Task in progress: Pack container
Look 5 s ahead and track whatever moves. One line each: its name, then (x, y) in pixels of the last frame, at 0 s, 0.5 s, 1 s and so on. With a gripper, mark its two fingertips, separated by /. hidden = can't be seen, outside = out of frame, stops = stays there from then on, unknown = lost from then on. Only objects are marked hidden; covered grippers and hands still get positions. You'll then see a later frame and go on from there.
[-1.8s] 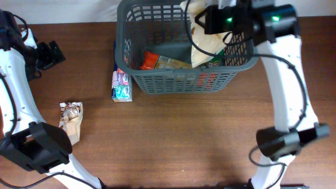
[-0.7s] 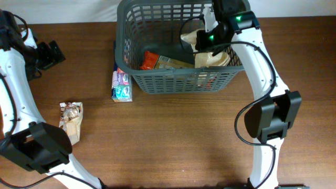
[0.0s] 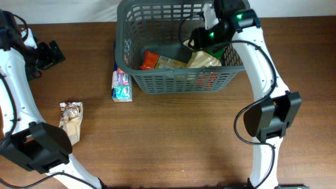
tan printed snack pouch: (71, 123) (71, 123) (71, 123) (71, 123) (71, 123) (71, 123) (71, 123) (71, 123) (71, 123) (70, 126) (69, 129)
robot's left gripper: (39, 74)/(64, 60) (39, 74)/(64, 60) (39, 74)/(64, 60) (39, 74)/(64, 60) (39, 74)/(64, 60) (41, 70)/(65, 55) (57, 70)/(79, 58) (55, 73)/(81, 67) (66, 86)/(91, 76) (66, 103)/(92, 91) (59, 116)/(88, 103)
robot's right gripper: (190, 45)/(204, 44) (235, 9)/(264, 11) (308, 10)/(334, 29) (316, 43)/outside (310, 51)/(330, 72) stops

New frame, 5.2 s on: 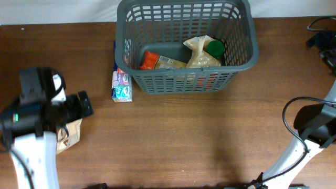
tan printed snack pouch: (69, 131) (69, 130) (69, 129) (70, 128) (69, 127) (68, 126) (68, 127) (71, 127) (72, 128) (76, 106) (81, 25)
robot's left gripper: (56, 118)/(87, 106) (41, 132)/(75, 123) (47, 125)/(77, 125) (49, 115)/(77, 116) (58, 129)/(84, 129) (58, 125)/(85, 124) (62, 130)/(87, 129) (68, 130)/(82, 129) (75, 129)/(76, 128) (83, 109)/(83, 108) (61, 8)/(61, 8)

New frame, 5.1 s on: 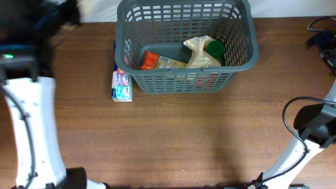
tan printed snack pouch: (81, 6) (155, 11) (183, 29) (181, 55) stops
robot's left gripper: outside outside (183, 23)/(183, 23) (174, 22)/(190, 33) outside (44, 31)/(83, 28) (36, 80)/(61, 62) (70, 92)/(92, 84) (88, 87)/(111, 86) (102, 89)/(123, 89) (105, 86)/(126, 86)

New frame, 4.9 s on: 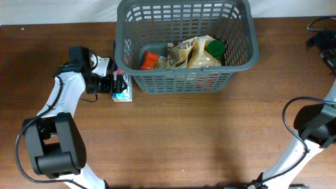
multicolored tissue multipack: (122, 72) (122, 72) (122, 72) (122, 72) (122, 72) (122, 72) (121, 71) (111, 57) (75, 20) (159, 6) (195, 18)
robot's left gripper: (104, 88)/(125, 87) (108, 85)/(129, 85) (110, 89)/(131, 88) (112, 88)/(133, 87) (110, 89)/(131, 87) (110, 92)/(131, 90) (116, 92)/(125, 91) (115, 83)/(118, 82) (69, 36)/(73, 34) outside/(167, 0) (175, 30)/(178, 32)

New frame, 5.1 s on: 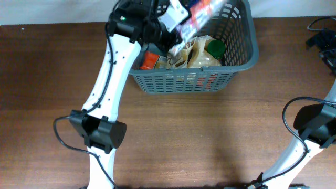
multicolored tissue multipack: (198, 21) (185, 25) (179, 33) (172, 41) stops
robot's left gripper: (175, 38)/(178, 41) (156, 39)/(158, 42) (159, 46)/(161, 49) (155, 38)/(167, 58) (149, 13)/(165, 38) (93, 32)/(131, 62) (44, 139)/(92, 158) (72, 168)/(107, 182) (102, 147)/(128, 150) (98, 124)/(128, 132) (104, 114)/(132, 121)

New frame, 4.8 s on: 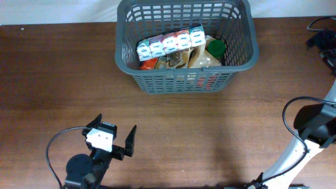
robot's left gripper: (104, 116)/(133, 124) (96, 115)/(125, 120) (98, 117)/(126, 123) (97, 118)/(125, 123) stops
robot's right gripper: (310, 51)/(330, 72) (310, 51)/(330, 72) (310, 51)/(330, 72) (310, 51)/(330, 72) (310, 51)/(330, 72) (310, 51)/(330, 72) (310, 51)/(330, 72) (317, 36)/outside outside (314, 20)/outside (308, 75)/outside

